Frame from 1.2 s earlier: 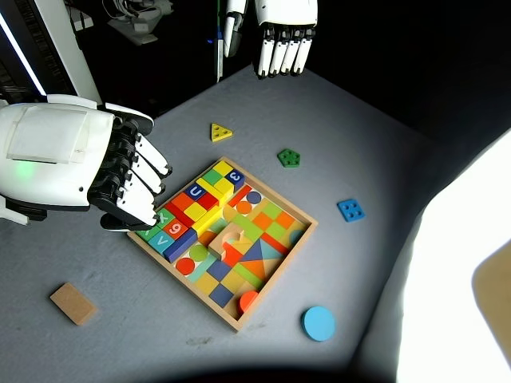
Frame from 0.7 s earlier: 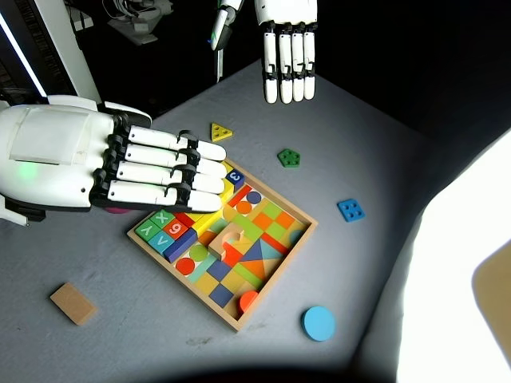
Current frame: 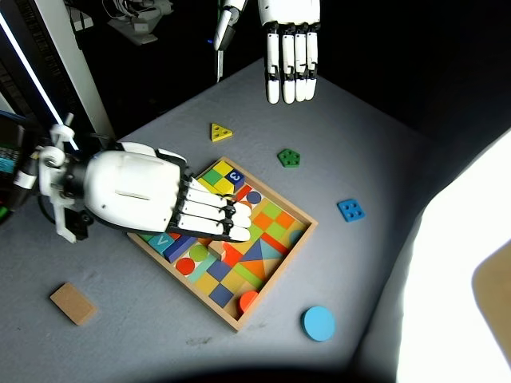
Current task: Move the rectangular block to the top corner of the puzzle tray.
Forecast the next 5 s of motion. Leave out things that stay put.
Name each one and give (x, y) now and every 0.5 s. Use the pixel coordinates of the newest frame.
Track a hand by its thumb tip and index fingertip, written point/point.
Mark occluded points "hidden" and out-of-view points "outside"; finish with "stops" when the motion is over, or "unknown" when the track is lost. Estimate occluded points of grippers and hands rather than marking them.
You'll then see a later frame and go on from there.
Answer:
left robot hand: (189, 176)/(250, 211) (199, 186)/(249, 219) (209, 195)/(248, 227) (208, 195)/(246, 226) (208, 197)/(244, 227) (206, 201)/(244, 238) (204, 204)/(243, 249) (208, 218)/(246, 265) (211, 232)/(249, 281) (214, 240)/(251, 292) (216, 241)/(253, 293)

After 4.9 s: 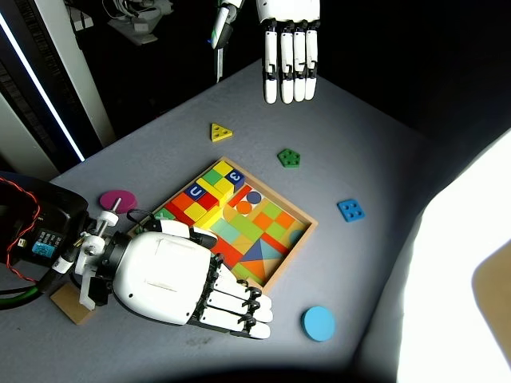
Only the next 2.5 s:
left robot hand: (216, 241)/(253, 293) (220, 239)/(257, 293) (223, 236)/(259, 291) (221, 228)/(261, 285) (219, 217)/(264, 276) (215, 201)/(248, 249)

